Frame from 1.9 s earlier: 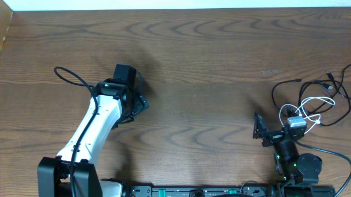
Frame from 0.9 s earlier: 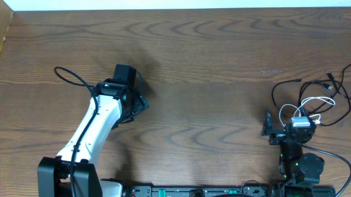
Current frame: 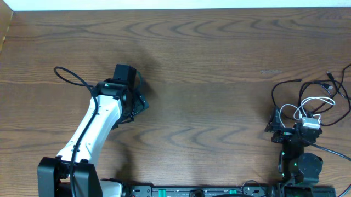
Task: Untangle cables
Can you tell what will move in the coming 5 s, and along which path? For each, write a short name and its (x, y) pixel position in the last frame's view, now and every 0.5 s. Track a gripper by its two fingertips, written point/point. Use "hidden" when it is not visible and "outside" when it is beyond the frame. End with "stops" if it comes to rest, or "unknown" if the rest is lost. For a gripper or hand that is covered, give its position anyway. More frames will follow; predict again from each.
robot's left gripper: (117, 120)/(140, 107) (117, 120)/(140, 107) (117, 120)/(140, 107) (117, 120)/(140, 107) (117, 120)/(140, 107) (117, 120)/(140, 106) (113, 113)/(136, 98) (102, 110)/(126, 94) (98, 112)/(123, 96) (96, 123)/(120, 108) (95, 137)/(118, 125)

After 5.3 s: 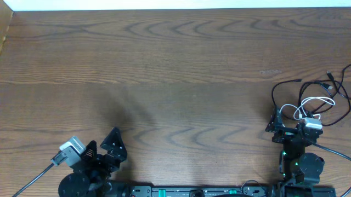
robot's left gripper: (96, 139)/(118, 128) (100, 141)/(121, 130) (102, 119)/(122, 111) (103, 109)/(123, 106) (119, 112)/(138, 108) (122, 114)/(140, 110) (121, 114)/(140, 110) (110, 114)/(128, 107) (108, 114)/(126, 107) (108, 114)/(126, 107) (105, 113)/(128, 108)

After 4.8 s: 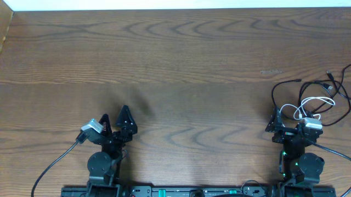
robot's left gripper: (107, 114)/(126, 107) (103, 112)/(130, 109) (102, 112)/(130, 110) (105, 113)/(132, 112) (107, 116)/(134, 114) (107, 115)/(134, 114) (102, 112)/(131, 110) stops

